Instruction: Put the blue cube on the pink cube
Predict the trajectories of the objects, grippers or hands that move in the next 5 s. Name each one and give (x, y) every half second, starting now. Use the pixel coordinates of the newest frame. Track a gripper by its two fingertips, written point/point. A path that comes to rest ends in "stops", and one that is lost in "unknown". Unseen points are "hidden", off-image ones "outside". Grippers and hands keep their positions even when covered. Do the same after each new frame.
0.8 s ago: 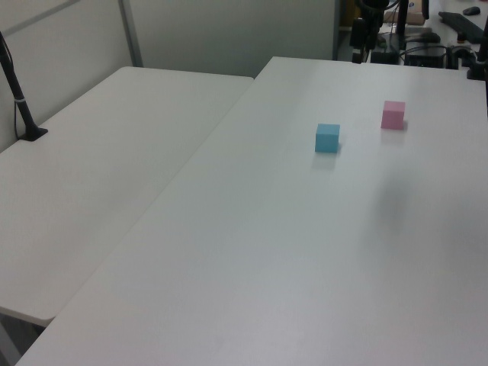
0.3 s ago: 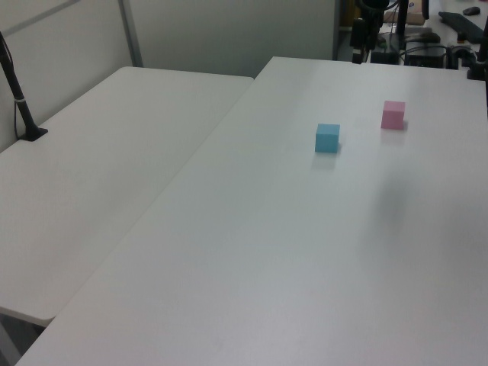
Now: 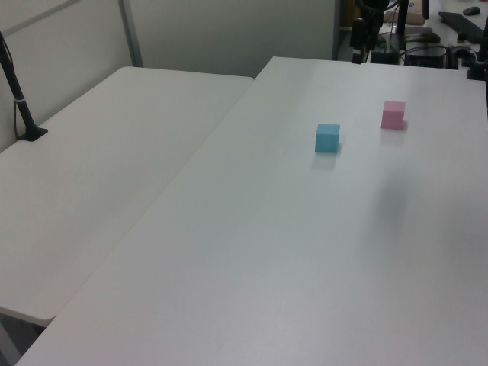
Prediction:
blue cube: (327, 138) (327, 138) (327, 138) (327, 138) (327, 138) (327, 138) (327, 136) (341, 112) (373, 83) (395, 85) (398, 92)
gripper: (370, 50)/(357, 63) (370, 50)/(357, 63) (369, 51)/(360, 65) (352, 67)/(348, 83) (336, 101)/(332, 117) (333, 116)/(328, 132) (333, 128)/(328, 144) (343, 106)/(339, 115) (380, 74)/(376, 84) (400, 82)/(397, 91) (404, 88)/(403, 97)

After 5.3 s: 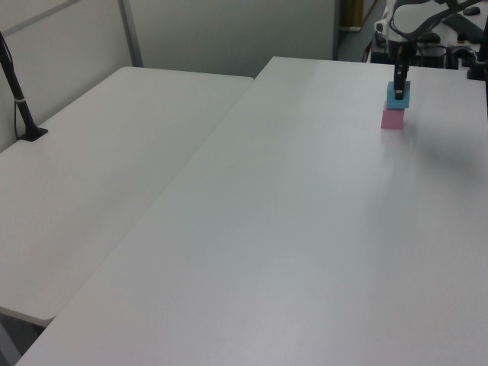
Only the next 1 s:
gripper: (402, 90)/(400, 99) (403, 85)/(399, 99) (408, 59)/(403, 71)

